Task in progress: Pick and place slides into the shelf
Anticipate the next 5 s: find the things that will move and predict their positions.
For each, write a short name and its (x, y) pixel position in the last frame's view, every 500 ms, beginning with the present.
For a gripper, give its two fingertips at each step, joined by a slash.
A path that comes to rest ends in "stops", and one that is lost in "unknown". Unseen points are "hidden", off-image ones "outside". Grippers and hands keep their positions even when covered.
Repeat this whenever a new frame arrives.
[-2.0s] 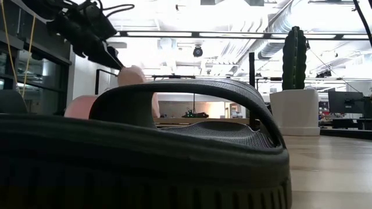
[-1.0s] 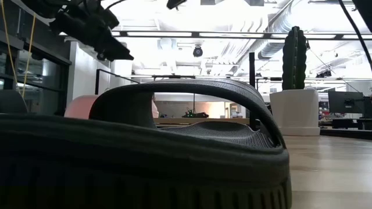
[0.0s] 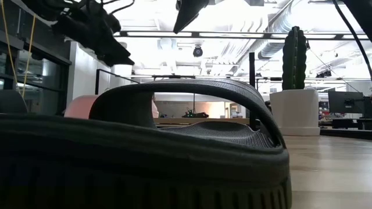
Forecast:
wooden shelf with black metal frame: (177, 107) (177, 107) (177, 107) (177, 107) (177, 107) (175, 107) (168, 107) (162, 107) (158, 107) stops
robot's left gripper: (134, 59)/(131, 52) (149, 61)/(147, 63) (154, 81)/(151, 83) (155, 91)/(151, 92) (151, 95)/(146, 94) (150, 106)/(145, 107) (141, 109)/(136, 110) (133, 109)/(128, 111) (122, 103)/(117, 106) (118, 103)/(113, 106) (114, 101)/(110, 106)
robot's right gripper: (175, 31)/(175, 33) (176, 31)/(175, 33) (188, 35)/(187, 37) (190, 33)/(189, 35) (190, 33)/(189, 35) (190, 32)/(189, 35) (190, 32)/(189, 35) (189, 32)/(187, 34) stops

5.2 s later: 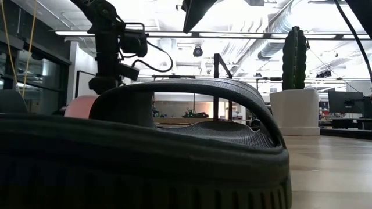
robot's left gripper: (112, 100)/(108, 105) (128, 100)/(124, 104) (149, 62)/(145, 61) outside outside outside outside outside outside outside outside
robot's right gripper: (187, 30)/(185, 32) (188, 32)/(186, 34) (198, 28)/(197, 30) outside/(196, 2) outside outside outside (129, 47)/(131, 47) (120, 60)/(123, 58) (120, 84)/(124, 81) (116, 90)/(121, 87)

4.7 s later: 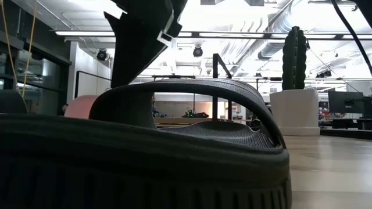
pink slide sandal: (103, 125) (103, 125) (105, 125) (103, 125) hidden hidden (105, 77) (129, 92) (141, 100) (143, 100) (144, 101)
black slide sandal: (144, 151) (144, 151) (142, 144) (137, 145) (137, 141) (137, 140) (137, 149) stops
robot's right gripper: (116, 88)/(120, 85) (119, 104)/(123, 100) (123, 105)/(127, 100) (125, 104)/(128, 101) (128, 101)/(128, 101) (131, 98)/(131, 98) (132, 65)/(132, 65) (149, 77)/(149, 77) (159, 85)/(159, 85) (160, 85)/(160, 85) (161, 88)/(161, 88)

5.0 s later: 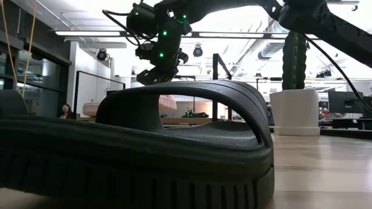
pink slide sandal: (144, 101) (141, 102) (138, 104) (135, 105) (133, 106) (133, 106) (133, 106) (133, 106) (134, 106) (135, 106) (137, 106)
robot's right gripper: (161, 88)/(161, 88) (154, 86)/(154, 86) (157, 95)/(157, 95) (147, 94)/(147, 94) (141, 97)/(146, 94) (144, 88)/(151, 83) (145, 99)/(152, 95) (142, 102)/(148, 98) (141, 105)/(147, 102) (128, 108)/(135, 105) (127, 106)/(134, 102)

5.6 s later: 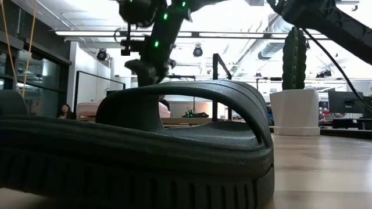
robot's left gripper: outside outside outside (53, 37)/(24, 21) outside outside outside outside outside outside outside
robot's right gripper: (140, 95)/(146, 91) (146, 63)/(152, 62) (138, 38)/(145, 40) (127, 9)/(137, 18) outside/(134, 5) outside/(129, 2) outside/(128, 13) outside/(121, 6) outside stops

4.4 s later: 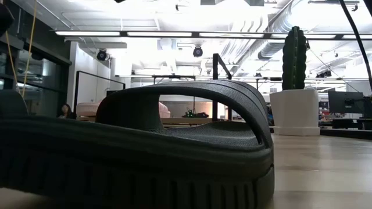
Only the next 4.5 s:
black slide sandal: (9, 116) (11, 116) (12, 117) (13, 117) (14, 117) (17, 119) (18, 116) (22, 102) (40, 76) (71, 48)
robot's left gripper: outside outside outside outside outside outside outside outside (31, 40)/(30, 41) (83, 22)/(83, 23)

